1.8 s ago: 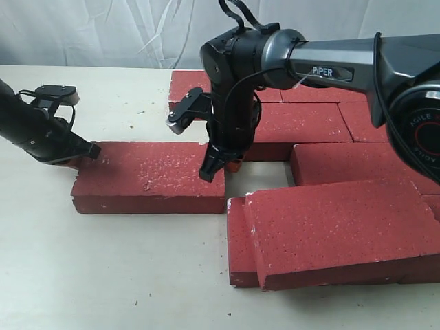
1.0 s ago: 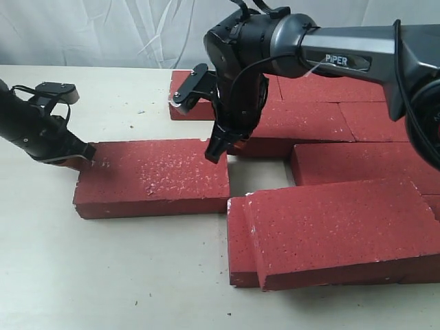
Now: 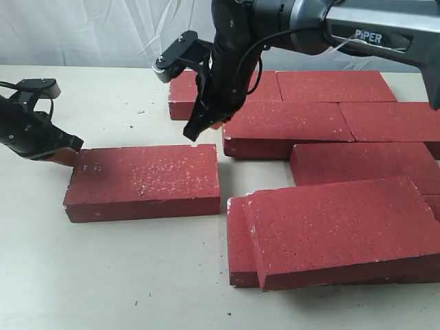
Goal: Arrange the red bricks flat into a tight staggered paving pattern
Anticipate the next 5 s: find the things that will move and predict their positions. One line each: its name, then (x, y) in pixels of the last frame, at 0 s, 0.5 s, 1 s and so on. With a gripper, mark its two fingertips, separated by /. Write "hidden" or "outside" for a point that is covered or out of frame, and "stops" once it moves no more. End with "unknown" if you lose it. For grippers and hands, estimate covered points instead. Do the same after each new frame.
red brick with white speckles: (143, 182) (144, 182) (148, 184) (151, 183) (152, 181) (158, 181) (164, 181) (176, 181) (188, 181) (204, 180) (218, 180)
robot's left gripper: (78, 163)/(78, 163) (83, 162)/(83, 162) (84, 162)/(84, 162) (95, 162)/(95, 162) (96, 159)/(97, 159) (97, 160)/(97, 160) (101, 163)/(101, 163) (108, 162)/(108, 162) (125, 162)/(125, 162) (138, 161)/(138, 161) (157, 160)/(157, 160)
robot's right gripper: (213, 127)/(213, 127) (243, 121)/(243, 121) (239, 119)/(239, 119) (209, 162)/(209, 162) (179, 194)/(179, 194) (202, 213)/(202, 213) (198, 215)/(198, 215) (224, 145)/(224, 145) (280, 130)/(280, 130) (330, 142)/(330, 142) (341, 138)/(341, 138)

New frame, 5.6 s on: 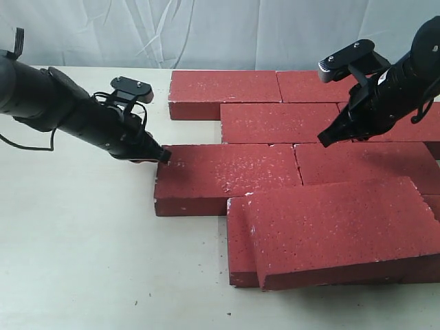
smooth red brick: (346, 232) (346, 232) (346, 232) (346, 232) (346, 232) (346, 232) (344, 233) (334, 205) (273, 160) (201, 114) (142, 93)
robot's left gripper: (161, 159)/(161, 159) (141, 148)/(142, 148) (191, 173)/(192, 173) (203, 224)/(203, 224) (226, 241)/(226, 241) (233, 239)/(234, 240) (243, 243)/(243, 243) (241, 229)/(241, 230) (200, 142)/(200, 142) (132, 108)/(132, 108) (70, 91)/(70, 91)
robot's right gripper: (341, 137)/(341, 137) (344, 134)/(344, 134) (373, 77)/(373, 77) outside outside outside (428, 221)/(428, 221) (422, 196)/(422, 196) (369, 131)/(369, 131) (270, 92)/(270, 92) (201, 102)/(201, 102)

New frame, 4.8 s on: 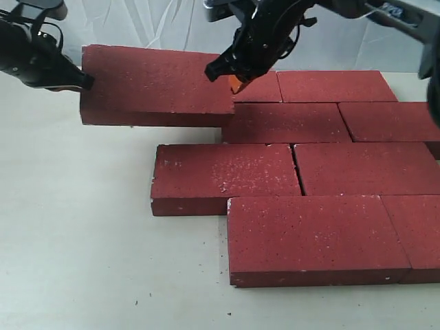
smooth red brick: (157, 87) (118, 102) (87, 114) (82, 123) (89, 135) (91, 140) (91, 136) (97, 135) (100, 134) (100, 134) (108, 134)
robot's left gripper: (90, 88)/(91, 88) (46, 100)/(46, 100) (33, 111)/(33, 111) (31, 130)/(31, 130) (33, 127)/(33, 127) (22, 130)/(23, 130) (37, 138)/(38, 138) (41, 132)/(41, 132) (42, 131)/(42, 131) (44, 131)/(44, 131) (50, 131)/(50, 131)
robot's right gripper: (225, 92)/(225, 92) (173, 115)/(173, 115) (155, 120)/(155, 120) (155, 124)/(155, 124) (167, 125)/(167, 125) (141, 132)/(141, 132) (124, 154)/(124, 154) (124, 150)/(124, 150) (175, 110)/(175, 110) (176, 127)/(176, 127) (171, 130)/(171, 130)

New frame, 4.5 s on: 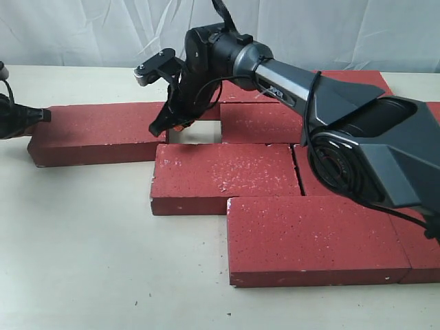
smooth red brick: (100, 134) (108, 134) (117, 135) (130, 134) (142, 134) (157, 133) stops
robot's left gripper: (44, 131)/(44, 131) (50, 131)/(50, 131) (60, 126)/(61, 125) (71, 125)/(71, 125) (81, 125)/(82, 125) (103, 125)/(104, 125) (98, 126)/(98, 126) (91, 107)/(92, 107) (96, 54)/(96, 54) outside outside
robot's right gripper: (176, 127)/(176, 127) (171, 130)/(171, 130) (191, 128)/(191, 128) (226, 86)/(226, 86) (265, 93)/(265, 93) (319, 101)/(319, 101) (319, 100)/(319, 100) (314, 93)/(314, 93) (339, 63)/(339, 63) outside outside

